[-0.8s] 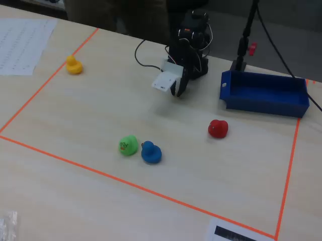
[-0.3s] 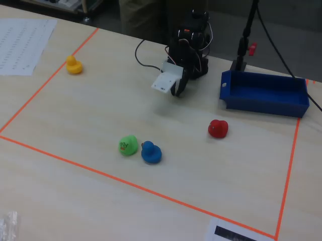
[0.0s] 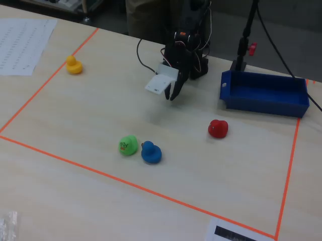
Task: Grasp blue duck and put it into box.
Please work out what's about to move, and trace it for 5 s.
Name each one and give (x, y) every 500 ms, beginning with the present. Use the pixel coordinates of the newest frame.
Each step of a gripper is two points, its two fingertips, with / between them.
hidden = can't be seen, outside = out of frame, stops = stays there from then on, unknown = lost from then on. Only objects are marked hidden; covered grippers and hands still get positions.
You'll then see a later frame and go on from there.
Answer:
blue rubber duck: (151, 153) (151, 153) (151, 153) (151, 153) (152, 153) (151, 153) (171, 134) (215, 96) (231, 92) (245, 89) (245, 89)
gripper: (169, 100)/(169, 100) (137, 116)/(149, 123) (122, 129)/(135, 137) (145, 138)/(160, 145) (144, 145)/(158, 152) (143, 151)/(155, 157) (142, 144)/(145, 146) (224, 91)/(228, 92) (247, 76)/(251, 76) (228, 91)/(245, 91) (172, 99)/(172, 99)

